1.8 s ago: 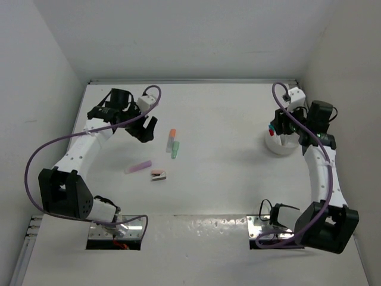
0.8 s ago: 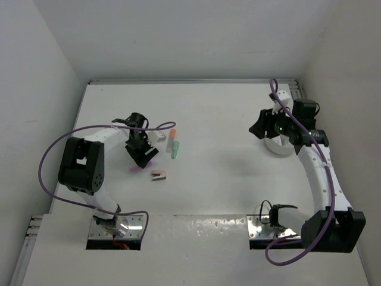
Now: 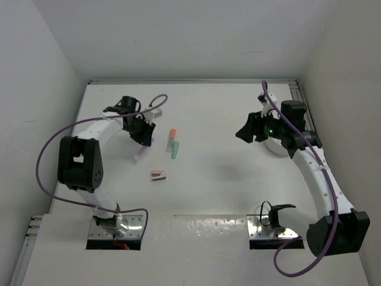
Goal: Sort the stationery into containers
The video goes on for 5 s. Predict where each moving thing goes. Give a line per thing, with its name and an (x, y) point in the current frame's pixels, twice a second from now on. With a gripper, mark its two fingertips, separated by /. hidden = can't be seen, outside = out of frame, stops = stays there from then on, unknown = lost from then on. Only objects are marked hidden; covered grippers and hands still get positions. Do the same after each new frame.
purple highlighter: (143, 150) (167, 129) (179, 125) (183, 130) (186, 133) (185, 133) (193, 128) (250, 129) (289, 134) (297, 136) (292, 135)
left gripper: (147, 146)/(151, 145) (170, 124)/(172, 122) (181, 122)/(184, 119) (186, 127)/(189, 125) (190, 132)/(193, 129) (189, 131)/(192, 129) (181, 139)/(193, 131) (169, 142)/(185, 133) (164, 142)/(180, 134) stops
right gripper: (235, 135)/(249, 143) (208, 124)/(223, 132) (198, 116)/(214, 123) (193, 118)/(209, 123) (188, 122)/(204, 126) (187, 122)/(195, 125) (194, 120)/(198, 122) (249, 123)/(252, 125) (286, 130)/(290, 133) (295, 133)/(299, 136) (289, 132)/(293, 135)

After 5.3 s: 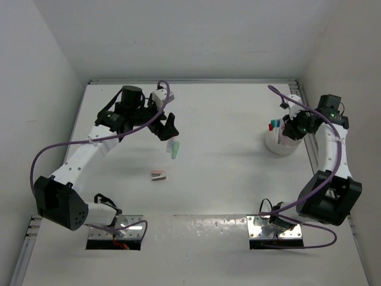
purple highlighter: (286, 135) (280, 133) (278, 132) (275, 132) (274, 134) (274, 135) (274, 135) (274, 135) (274, 135) hidden (274, 135)
orange-capped highlighter: (171, 141) (171, 141) (171, 141) (171, 141) (171, 141) (171, 141) (171, 140) (170, 140) (179, 131) (195, 120) (210, 122)
left gripper: (163, 141)/(179, 133) (162, 141)/(179, 135) (162, 141)/(178, 135) (162, 140)/(177, 134) (164, 139)/(175, 134) (167, 141)/(174, 140) (166, 141)/(173, 141) (167, 142)/(171, 141) (178, 135)/(182, 133) (195, 125)/(198, 122) (196, 128)/(201, 125)
right gripper: (283, 132)/(288, 135) (277, 131)/(282, 133) (274, 129)/(279, 131) (271, 126)/(277, 128) (268, 123)/(278, 127) (261, 111)/(270, 118) (251, 111)/(262, 119) (243, 114)/(255, 121) (213, 117)/(228, 121) (196, 114)/(208, 117) (206, 110)/(211, 112)

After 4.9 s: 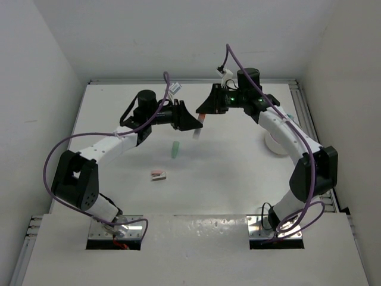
purple highlighter: (274, 135) (274, 135) (274, 135) (275, 134) (277, 127) (280, 121) (280, 119) (280, 119) (280, 119) hidden hidden
orange-capped highlighter: (199, 124) (254, 116) (276, 130) (279, 131) (273, 127) (275, 123) (276, 122) (276, 122) (276, 122) (276, 122) hidden
small green highlighter: (175, 150) (175, 150) (175, 150) (175, 150) (175, 150) (175, 150) (175, 150) (175, 150) (175, 150) (180, 151) (194, 137)
left gripper: (200, 127)/(203, 125) (178, 129)/(191, 125) (176, 130)/(191, 126) (176, 130)/(190, 126) (175, 130)/(190, 126) (174, 132)/(186, 128) (171, 138)/(181, 134) (174, 149)/(181, 150) (171, 152)/(177, 155) (176, 157)/(179, 157) (192, 145)/(195, 143)
right gripper: (196, 111)/(200, 113) (249, 105)/(256, 109) (270, 124)/(277, 127) (271, 129)/(278, 132) (267, 123)/(273, 125) (270, 115)/(277, 116) (273, 108)/(282, 108) (263, 102)/(272, 110) (255, 113)/(267, 119) (247, 118)/(262, 124) (221, 123)/(238, 127)

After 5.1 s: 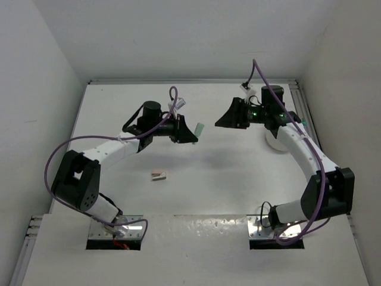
small green highlighter: (197, 133) (203, 135) (227, 128) (274, 123) (284, 132) (284, 134) stops
left gripper: (195, 142)/(198, 139) (201, 142)/(204, 140) (195, 144)/(202, 142) (180, 143)/(195, 141) (178, 144)/(192, 143) (172, 151)/(184, 149) (158, 171)/(165, 165) (153, 181)/(157, 172) (153, 177)/(156, 171) stops
right gripper: (215, 125)/(232, 127) (201, 128)/(214, 130) (226, 122)/(229, 125) (272, 119)/(276, 122) (279, 128)/(285, 132) (273, 128)/(282, 134) (255, 122)/(268, 132) (243, 126)/(258, 136) (239, 131)/(254, 139) (238, 133)/(253, 140) (237, 135)/(252, 141)

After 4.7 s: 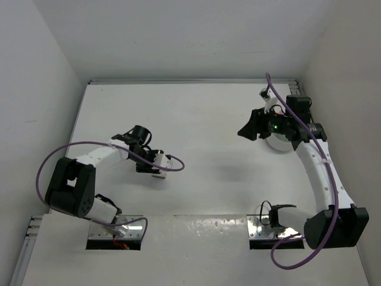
small pink stapler: (159, 174) (161, 175) (169, 169) (183, 161) (187, 162) hidden hidden hidden hidden (299, 142) (305, 137)
left gripper: (153, 175)/(155, 170) (156, 176)/(157, 171) (163, 170)/(164, 165) (175, 166)/(177, 161) (180, 169)/(183, 164) (180, 169)/(182, 165) (177, 173)/(183, 163) (170, 166)/(180, 159) (163, 157)/(177, 155) (165, 158)/(180, 156) (166, 159)/(181, 157)
right gripper: (238, 133)/(253, 141) (236, 136)/(251, 142) (235, 139)/(251, 147) (221, 148)/(225, 160) (193, 150)/(200, 171) (183, 157)/(189, 170) (185, 160)/(189, 168) (225, 155)/(228, 162) (272, 146)/(275, 151) (294, 139)/(298, 144) (304, 133)/(309, 138)

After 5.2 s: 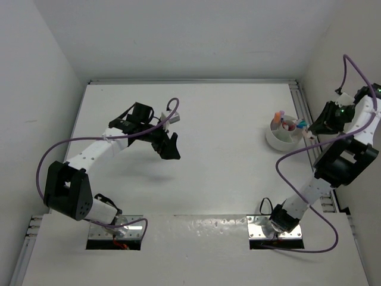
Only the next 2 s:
small pink stapler: (309, 135) (307, 136) (301, 136) (299, 136) (298, 136)
right gripper: (308, 129)/(313, 134) (306, 130)/(311, 134) (300, 130)/(306, 134) (298, 129)/(305, 134) (294, 125)/(305, 132)

